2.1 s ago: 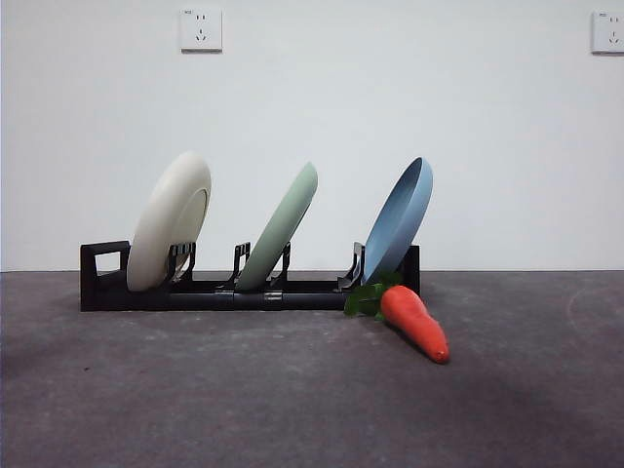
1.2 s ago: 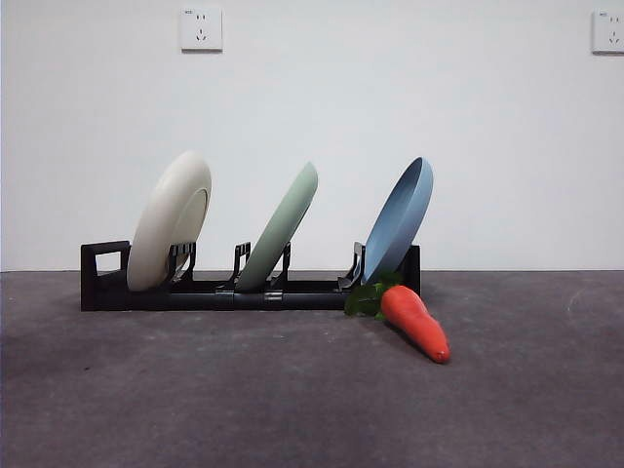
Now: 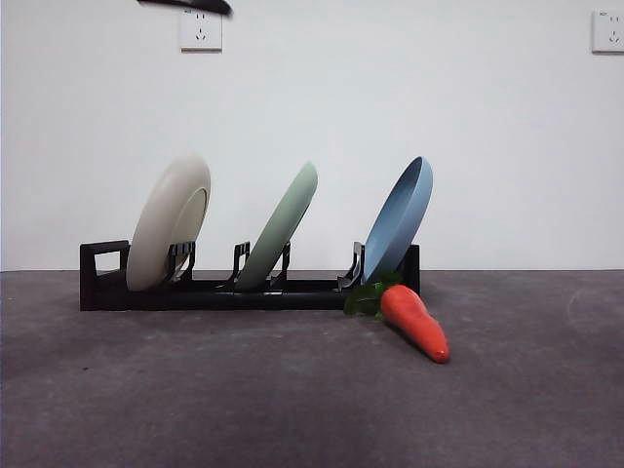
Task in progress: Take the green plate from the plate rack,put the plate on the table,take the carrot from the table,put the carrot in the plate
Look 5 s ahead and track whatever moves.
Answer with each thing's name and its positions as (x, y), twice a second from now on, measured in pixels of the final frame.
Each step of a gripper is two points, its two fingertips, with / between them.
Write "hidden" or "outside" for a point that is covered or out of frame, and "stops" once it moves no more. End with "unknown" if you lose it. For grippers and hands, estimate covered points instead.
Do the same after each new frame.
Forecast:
green plate: (278, 226) (278, 226) (278, 225) (282, 191) (262, 101) (234, 172) (239, 312) (248, 336) stops
orange carrot with green leaves: (404, 316) (404, 316) (404, 316) (404, 316) (404, 316) (404, 316) (404, 316) (404, 316) (404, 316) (404, 316) (417, 312)
left gripper: (231, 14)/(283, 0) (272, 168)/(331, 163) (295, 196)/(318, 199) (298, 154)/(314, 159) (284, 54)/(297, 63) (263, 147)/(272, 162) (258, 322)/(265, 357) (274, 237)/(298, 263) (293, 51)/(345, 41) outside outside
right gripper: outside outside outside outside outside outside outside outside (411, 179)/(493, 213) (372, 294)/(451, 305) (395, 318)/(429, 308)

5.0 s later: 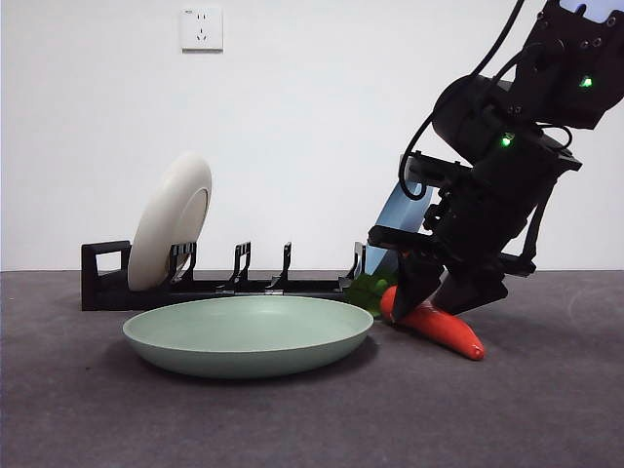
orange carrot with green leaves: (417, 315) (377, 254) (247, 255) (248, 309) (242, 319) stops
right gripper: (395, 321)/(429, 311) (357, 259)/(394, 252) (226, 260)/(268, 256) (227, 301)/(276, 301) (254, 218)/(328, 249) (464, 0)/(509, 71) (531, 0)/(571, 18) outside outside outside outside

